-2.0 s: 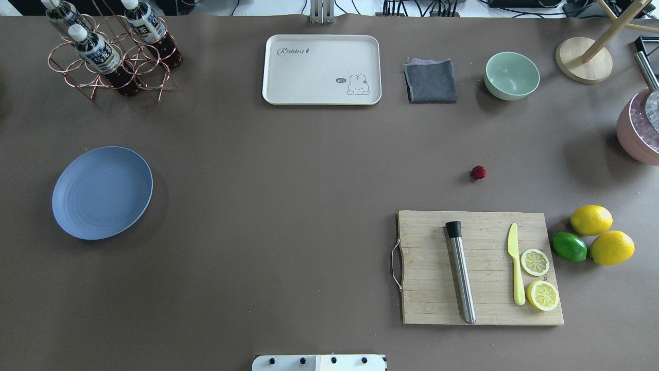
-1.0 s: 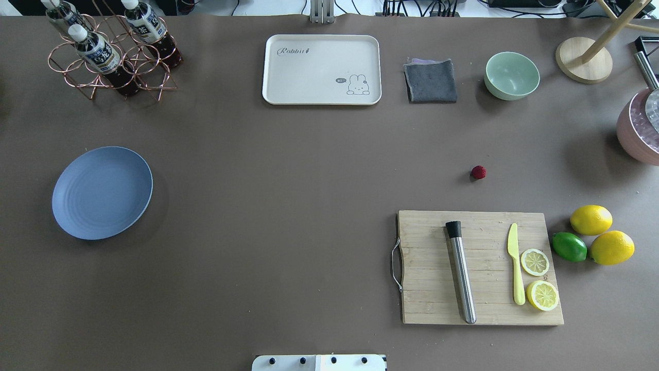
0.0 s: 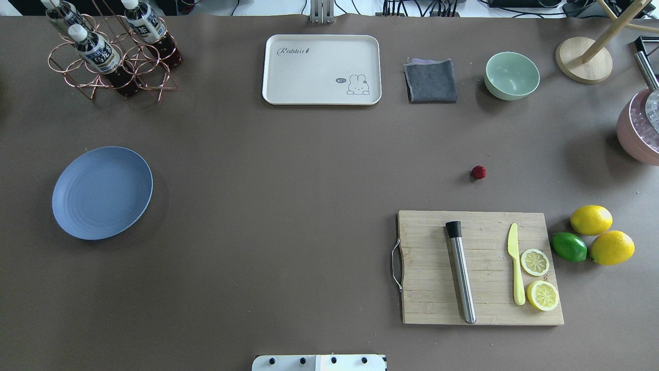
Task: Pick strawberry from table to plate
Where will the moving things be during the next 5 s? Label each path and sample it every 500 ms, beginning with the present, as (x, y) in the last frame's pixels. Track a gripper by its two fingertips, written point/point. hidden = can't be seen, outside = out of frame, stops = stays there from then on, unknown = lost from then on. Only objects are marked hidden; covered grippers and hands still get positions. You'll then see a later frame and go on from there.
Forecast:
blue plate: (103, 193) (103, 193) (103, 193) (103, 193) (103, 193) (106, 192) (110, 192) (133, 177) (197, 172) (258, 177) (281, 188)
robot's left gripper: outside outside outside/(0, 170) (13, 178)/(51, 176) (38, 187)/(69, 186) (55, 195)/(73, 193) (62, 194)/(64, 194) (79, 181)/(80, 180) (148, 184)/(149, 184) (213, 189)/(215, 188) (233, 201)/(234, 200)
robot's right gripper: outside outside outside outside (656, 151)/outside (649, 150)/outside (637, 148)/outside (586, 143)/(621, 132) (515, 150)/(550, 141) (470, 170)/(502, 163) (465, 176)/(490, 170)

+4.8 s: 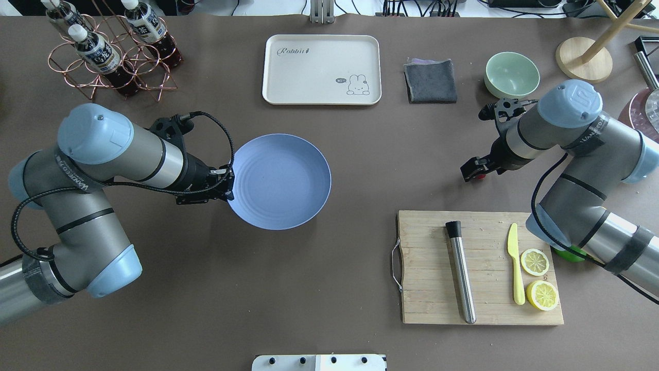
blue plate: (279, 181) (284, 195) (287, 204) stops
red strawberry: (479, 173) (474, 171) (460, 163) (418, 158) (350, 182) (310, 202) hidden hidden (286, 203) stops
robot's left gripper: (228, 196)/(229, 195) (239, 210)/(241, 209) (239, 216)/(259, 208) (200, 197)/(235, 183) (120, 168)/(155, 160) (73, 159)/(108, 155) (64, 159)/(99, 155) (61, 161)/(96, 157) (47, 151)/(82, 146) outside/(24, 128) outside
robot's right gripper: (467, 176)/(497, 169) (464, 175)/(484, 170) (459, 162)/(470, 160) (413, 155)/(425, 154) (337, 183)/(350, 182) (292, 202)/(306, 202) (284, 202)/(297, 202) (279, 200)/(300, 200) (318, 159)/(358, 162) (455, 111)/(497, 106) (609, 91)/(649, 77)

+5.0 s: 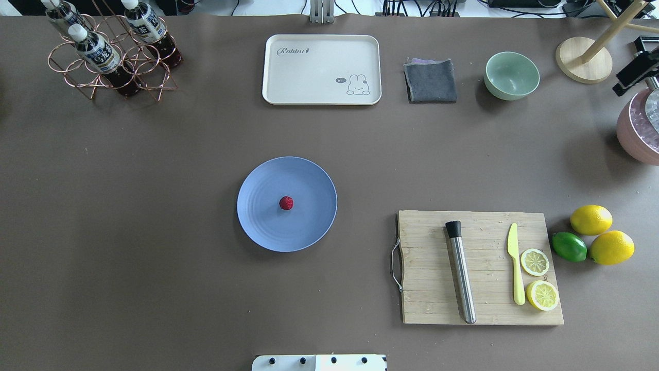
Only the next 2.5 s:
robot's right gripper: (616, 91)/(657, 76) outside outside outside stops

